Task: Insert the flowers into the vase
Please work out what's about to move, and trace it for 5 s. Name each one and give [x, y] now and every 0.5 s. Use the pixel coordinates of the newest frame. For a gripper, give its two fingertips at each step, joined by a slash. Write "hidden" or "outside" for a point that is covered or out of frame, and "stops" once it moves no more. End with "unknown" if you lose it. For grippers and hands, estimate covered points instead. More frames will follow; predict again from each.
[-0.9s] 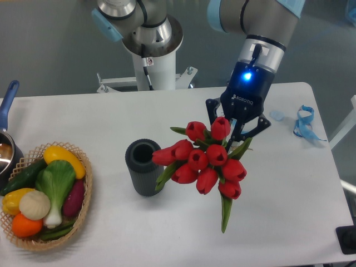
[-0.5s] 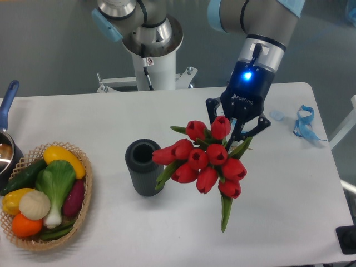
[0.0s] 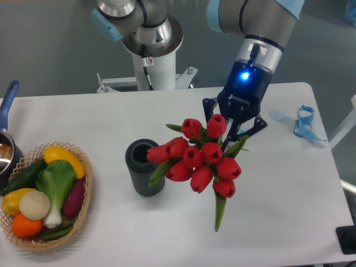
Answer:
red tulip bouquet: [201, 157] [172, 138] [139, 119] [118, 117] [116, 126] [116, 137] [119, 144] [126, 157] [134, 158] [137, 156] [137, 156]
gripper: [217, 156]/[214, 154] [192, 151]/[189, 149] [150, 135]/[147, 132] [128, 131]/[126, 129] [128, 141]/[126, 138] [127, 146]/[125, 144] [131, 153]/[130, 151] [136, 158]/[130, 151] [152, 165]/[131, 141] [171, 157]/[147, 135] [224, 131]/[195, 118]

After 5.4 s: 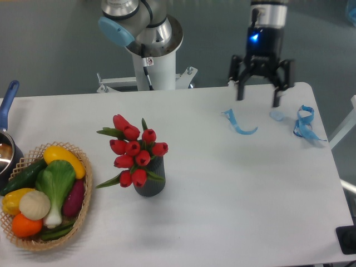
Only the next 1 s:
gripper: [271, 108]/[238, 102] [309, 69]/[276, 65] [307, 16]/[277, 6]

